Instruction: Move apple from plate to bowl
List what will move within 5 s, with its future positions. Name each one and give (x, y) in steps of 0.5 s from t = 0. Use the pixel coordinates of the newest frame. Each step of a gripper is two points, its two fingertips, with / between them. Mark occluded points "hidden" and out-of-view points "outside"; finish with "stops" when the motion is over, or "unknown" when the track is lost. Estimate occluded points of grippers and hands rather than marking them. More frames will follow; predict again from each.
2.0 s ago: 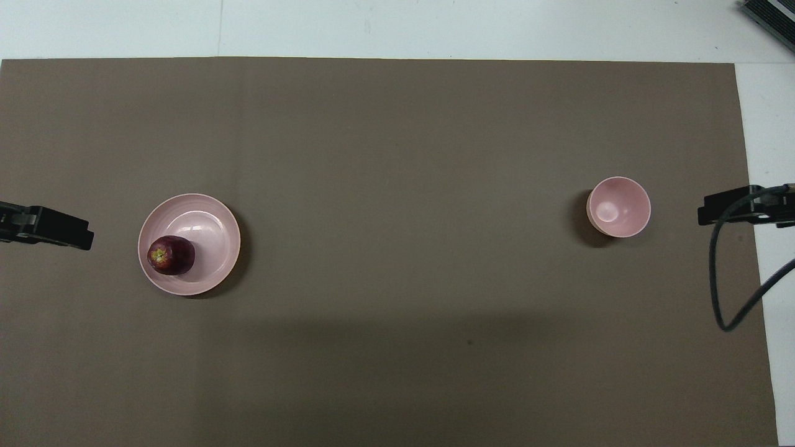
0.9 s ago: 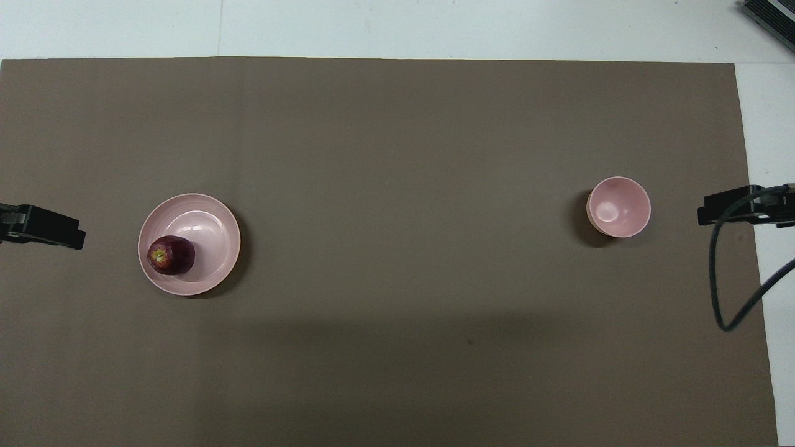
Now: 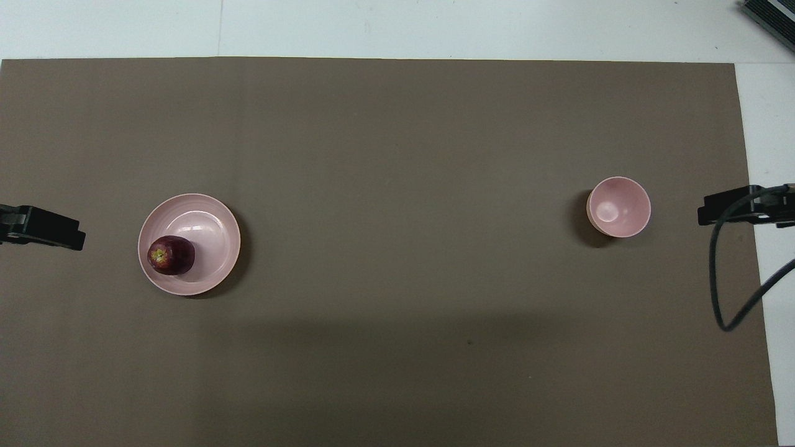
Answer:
dark red apple: (170, 255) (170, 255) (170, 255) (170, 255) (170, 255) (170, 255) (170, 255) (170, 255) (170, 254) (175, 248) (195, 232)
robot's left gripper: (75, 240)/(0, 235) (75, 240)/(0, 236) (78, 242)/(4, 238) (103, 235)/(35, 232) (131, 232)/(71, 228) (145, 230)/(89, 226) (148, 232)/(96, 228) (190, 249)/(145, 244) (193, 252)/(156, 247) (193, 244)/(159, 239) (217, 223)/(181, 220)

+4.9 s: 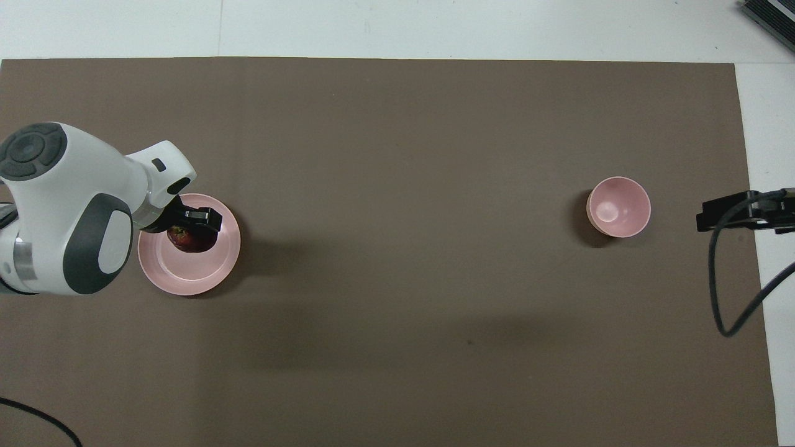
dark red apple: (193, 232) (205, 229) (241, 242) (286, 269) (333, 284) (385, 278) (451, 263) (469, 261) (483, 262) (485, 269) (509, 273)
robot's left gripper: (214, 227)/(178, 224) (221, 212)/(183, 210) (258, 228)/(221, 235) (305, 258)/(269, 277) (353, 264)/(321, 297) (404, 254)/(378, 298) (469, 239)/(451, 288) (486, 231)/(472, 281) (496, 240)/(482, 291) (497, 246)/(482, 296) (484, 250)/(461, 313)
robot's right gripper: (771, 224)/(699, 222) (741, 231)/(675, 228) (641, 234)/(594, 227) (578, 241)/(542, 224) (540, 241)/(520, 209) (506, 256)/(496, 220) (480, 265)/(465, 232) (482, 278)/(466, 247) (481, 281)/(467, 252) (483, 286)/(466, 258) (517, 289)/(498, 263)

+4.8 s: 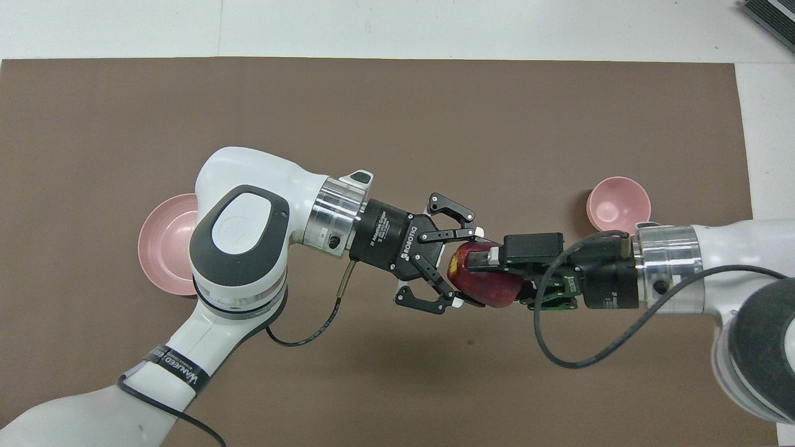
dark red apple: (487, 273) (555, 272) (599, 245) (630, 221) (632, 206) (620, 203) stops
robot's left gripper: (495, 250)/(476, 308) (455, 257)/(428, 313) (392, 261)/(353, 299) (308, 261)/(258, 275) (231, 254)/(177, 255) (211, 232)/(156, 235) (171, 217)/(116, 212) (145, 195)/(82, 189) (96, 202)/(26, 195) (96, 233)/(27, 227) (96, 239)/(27, 233)
robot's right gripper: (498, 292)/(478, 266) (565, 283)/(536, 266) (633, 252)/(592, 250) (659, 212)/(614, 224) (664, 196)/(619, 211) (646, 196)/(602, 209) (647, 197)/(604, 209) (641, 197)/(599, 209) (644, 196)/(599, 209) (650, 191)/(602, 203) (672, 193)/(616, 196)

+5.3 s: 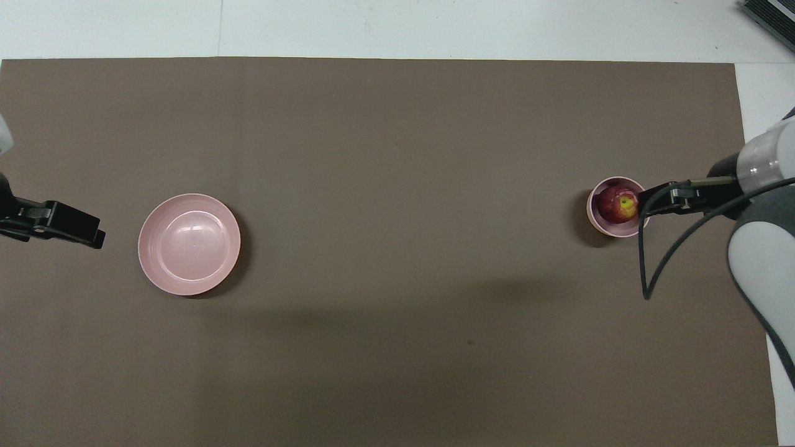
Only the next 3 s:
robot's right gripper: (705, 212)/(644, 212) (762, 238)/(690, 238) (768, 232)/(697, 238) (769, 225)/(698, 231) stops

